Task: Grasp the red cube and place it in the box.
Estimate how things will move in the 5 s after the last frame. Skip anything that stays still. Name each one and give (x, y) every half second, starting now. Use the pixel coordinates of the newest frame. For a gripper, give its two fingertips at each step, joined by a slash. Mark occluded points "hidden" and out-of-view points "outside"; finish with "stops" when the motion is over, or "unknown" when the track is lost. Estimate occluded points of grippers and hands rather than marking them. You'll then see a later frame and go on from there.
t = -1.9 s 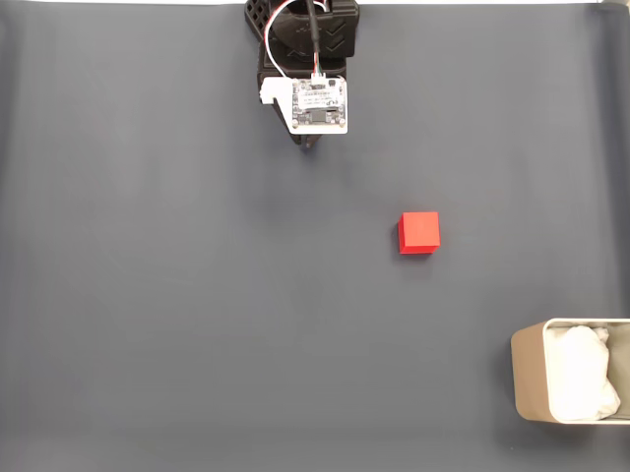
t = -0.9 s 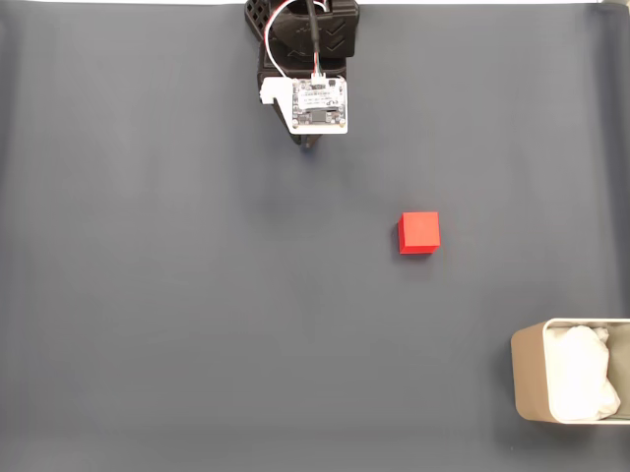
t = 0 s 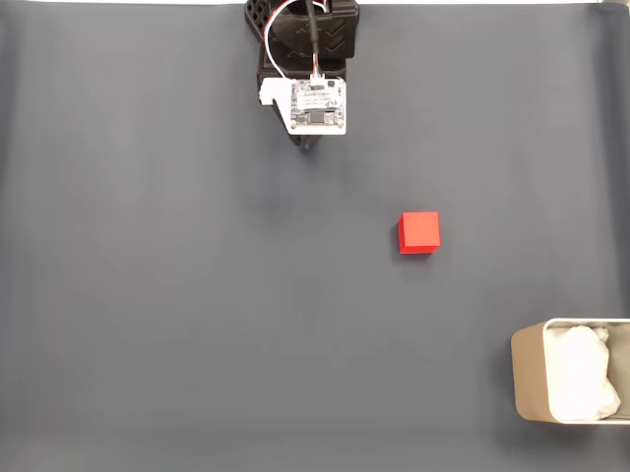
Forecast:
black robot gripper: (298, 146)/(306, 148) (295, 179)/(305, 181) (293, 190)/(304, 192) (303, 191)/(316, 193) (338, 177)/(364, 176) (374, 167)/(422, 150) (394, 172)/(460, 138) (399, 189)/(470, 147) (400, 206)/(469, 164) (400, 221)/(468, 181) (399, 231)/(465, 193)

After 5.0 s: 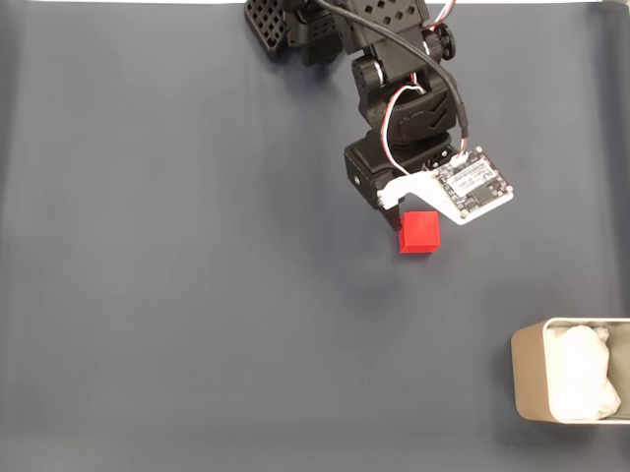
red cube: (419, 232) (419, 232) (420, 232) (421, 232) (421, 232) (432, 230) (442, 226) (450, 224) (459, 221) stops
black robot gripper: (399, 231)/(465, 193) (394, 231)/(458, 195) (396, 235)/(460, 198) (399, 238)/(462, 201) (402, 242)/(464, 205) (412, 238)/(473, 199) (422, 236)/(482, 194) (434, 240)/(492, 194) (447, 239)/(502, 190) (449, 239)/(501, 193) (446, 241)/(491, 208)

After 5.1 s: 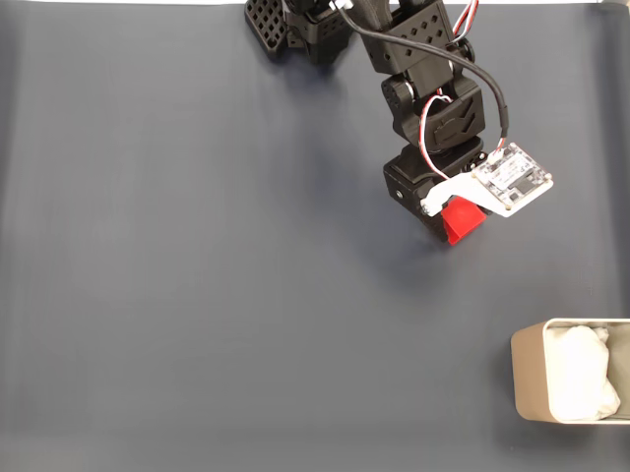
red cube: (462, 219) (461, 220) (459, 221) (460, 226) (468, 235) (493, 266) (527, 308) (555, 332) (595, 339) (618, 344) (621, 348)
black robot gripper: (445, 241)/(489, 211) (441, 239)/(484, 211) (440, 238)/(479, 211) (442, 242)/(477, 214) (445, 252)/(484, 223) (465, 285)/(512, 251) (497, 328)/(546, 291) (527, 354)/(574, 314) (569, 362)/(614, 320) (595, 369)/(628, 325) (597, 372)/(628, 329)

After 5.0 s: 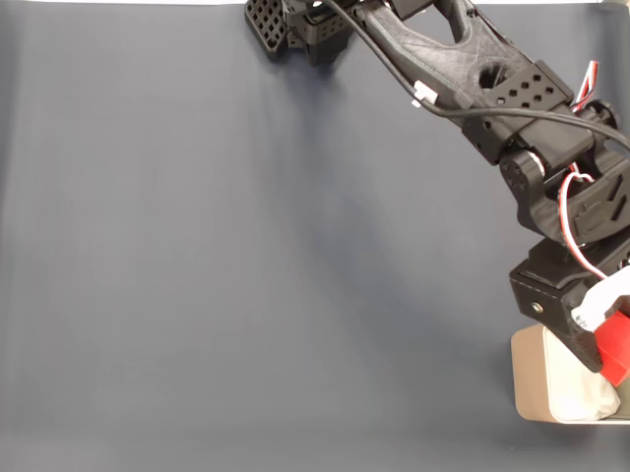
red cube: (621, 348) (623, 351) (578, 378) (572, 384) stops
black robot gripper: (597, 372)/(628, 329) (600, 375)/(628, 332) (600, 374)/(628, 316) (601, 373)/(628, 311) (599, 371)/(621, 332) (596, 370)/(612, 354) (531, 379)/(546, 374) (423, 366)/(439, 365) (341, 309)/(355, 310) (302, 245)/(315, 247) (298, 207)/(310, 209)

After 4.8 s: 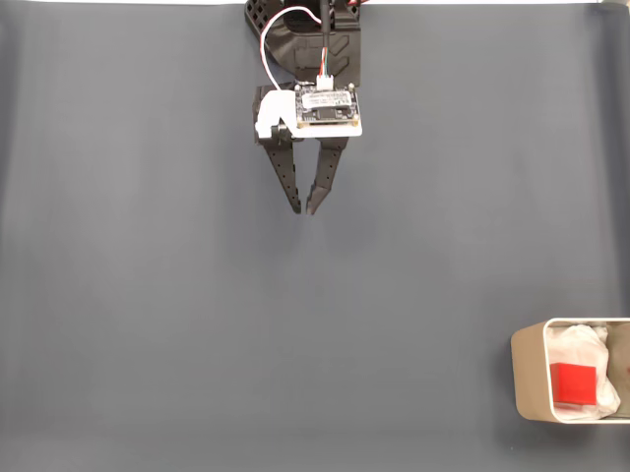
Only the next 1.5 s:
black robot gripper: (298, 212)/(310, 214) (297, 200)/(310, 201) (297, 168)/(307, 171) (296, 144)/(305, 147)

